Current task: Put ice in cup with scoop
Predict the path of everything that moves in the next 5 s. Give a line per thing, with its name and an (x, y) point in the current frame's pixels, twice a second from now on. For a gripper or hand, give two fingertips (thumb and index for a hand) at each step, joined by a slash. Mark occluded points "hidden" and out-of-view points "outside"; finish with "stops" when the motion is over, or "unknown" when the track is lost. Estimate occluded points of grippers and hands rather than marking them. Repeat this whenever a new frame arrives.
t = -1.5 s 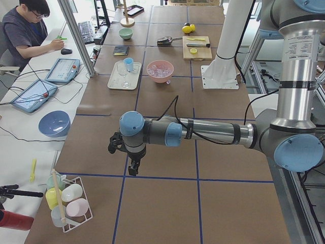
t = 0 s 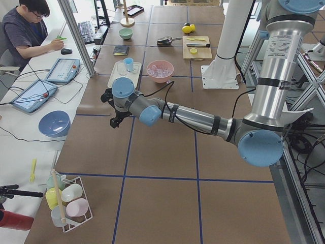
robot's left gripper: (117, 125)/(130, 114) (128, 107)/(143, 101) (143, 96)/(156, 93) (153, 89)/(165, 89) (154, 85)/(166, 84) stops
robot's right gripper: (166, 4)/outside (166, 4)/outside (165, 5)/(163, 1) (163, 8)/(162, 4) (163, 12)/(162, 8) (165, 16)/(164, 12) (169, 25)/(170, 20) (175, 33)/(175, 28) (178, 37)/(178, 33) (180, 40)/(179, 36) (180, 40)/(180, 37)

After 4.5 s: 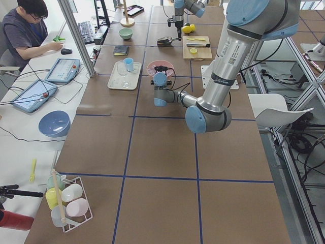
metal scoop: (167, 41) (166, 40) (166, 40) (165, 40) (164, 42) (164, 44) (165, 46) (167, 48) (171, 49) (170, 51) (168, 54)
human hand on the right: (59, 42)/(63, 44) (59, 42)/(63, 43) (58, 41)/(63, 43) (54, 37)/(57, 37) (46, 29)/(45, 26) (47, 28)/(45, 25) (49, 29)/(47, 25) stops

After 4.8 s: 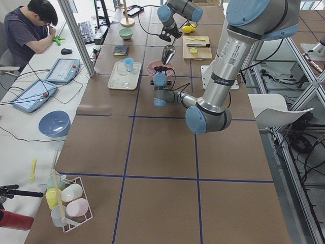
metal scoop: (169, 53) (167, 55) (167, 57) (166, 59) (165, 61) (164, 64) (163, 64) (163, 65) (162, 65) (162, 65) (161, 61)
robot's right gripper: (178, 37)/(176, 36) (177, 39)/(175, 38) (176, 41)/(174, 40) (176, 42)/(173, 41) (174, 47)/(172, 46) (172, 51)/(170, 50) (171, 54)/(169, 53) stops

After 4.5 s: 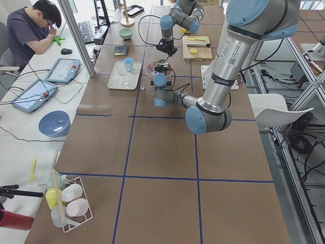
metal scoop: (162, 65) (161, 60) (160, 56) (155, 52) (147, 47) (139, 42) (133, 46) (136, 47) (139, 47) stops
human hand on the right: (52, 29)/(51, 25) (46, 24)/(46, 21) (41, 20)/(42, 17) (31, 19)/(32, 16) (17, 22)/(16, 19) (3, 25)/(0, 22) (6, 25)/(1, 23) stops
robot's right gripper: (171, 56)/(169, 55) (172, 54)/(170, 53) (172, 50)/(170, 49) (170, 45)/(168, 44) (164, 37)/(162, 36) (156, 37)/(155, 35) (150, 40)/(149, 39) (152, 40)/(151, 38) (154, 38)/(153, 36) (156, 35)/(154, 34) (154, 33)/(153, 32)

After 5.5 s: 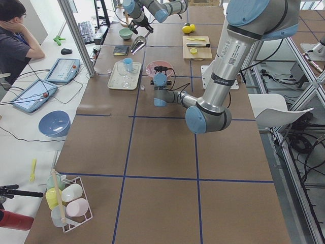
metal scoop: (139, 43) (139, 43) (138, 42) (136, 40) (137, 35) (143, 26) (147, 24) (151, 25) (155, 27) (159, 32) (163, 38)
robot's right gripper: (153, 31)/(151, 30) (153, 31)/(151, 30) (153, 31)/(151, 30) (152, 30)/(150, 29) (149, 25)/(148, 24) (158, 19)/(157, 18) (165, 17)/(165, 16) (167, 19)/(167, 18) (170, 25)/(170, 24) (175, 33)/(175, 32) (177, 39)/(178, 37)

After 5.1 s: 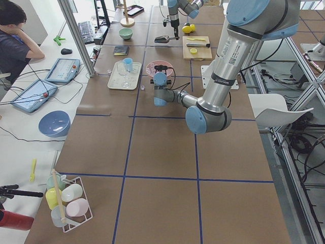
human hand on the right: (7, 28)/(2, 26) (7, 28)/(2, 26) (7, 28)/(2, 26) (11, 28)/(7, 26) (29, 26)/(28, 27) (46, 25)/(49, 28) (56, 26)/(61, 30) (58, 32)/(63, 34) (59, 37)/(65, 38) stops
robot's left gripper: (155, 82)/(166, 83) (155, 82)/(166, 83) (155, 82)/(166, 83) (155, 82)/(166, 83) (155, 82)/(166, 83) (155, 82)/(166, 83) (154, 82)/(166, 83) (146, 86)/(158, 86) (127, 102)/(140, 100) (114, 122)/(127, 115) (108, 153)/(117, 138)
robot's right gripper: (178, 39)/(178, 38) (178, 40)/(178, 39) (179, 41)/(179, 40) (179, 42)/(179, 39) (171, 36)/(172, 31) (164, 25)/(163, 20) (163, 9)/(161, 4) (169, 3)/outside stops

